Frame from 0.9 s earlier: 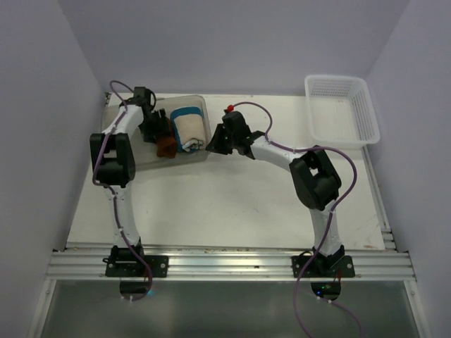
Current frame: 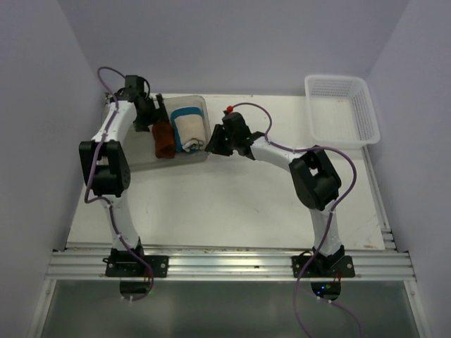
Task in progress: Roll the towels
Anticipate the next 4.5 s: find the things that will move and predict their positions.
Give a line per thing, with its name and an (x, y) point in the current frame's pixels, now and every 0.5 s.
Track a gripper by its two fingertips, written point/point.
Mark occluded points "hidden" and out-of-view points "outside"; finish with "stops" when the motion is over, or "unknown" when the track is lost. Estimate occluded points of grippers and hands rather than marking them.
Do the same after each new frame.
robot's left gripper: (151, 130)/(169, 123) (150, 135)/(152, 134) (159, 142)/(160, 142) (147, 148)/(156, 145) (137, 149)/(148, 146) (151, 160)/(164, 157) (154, 158)/(172, 155) (152, 156)/(171, 153) stops
robot's right gripper: (206, 151)/(212, 152) (206, 149)/(221, 151) (208, 139)/(223, 140) (220, 145)/(240, 147) (261, 152)/(286, 155) (274, 158)/(300, 162) (275, 159)/(301, 163) stops

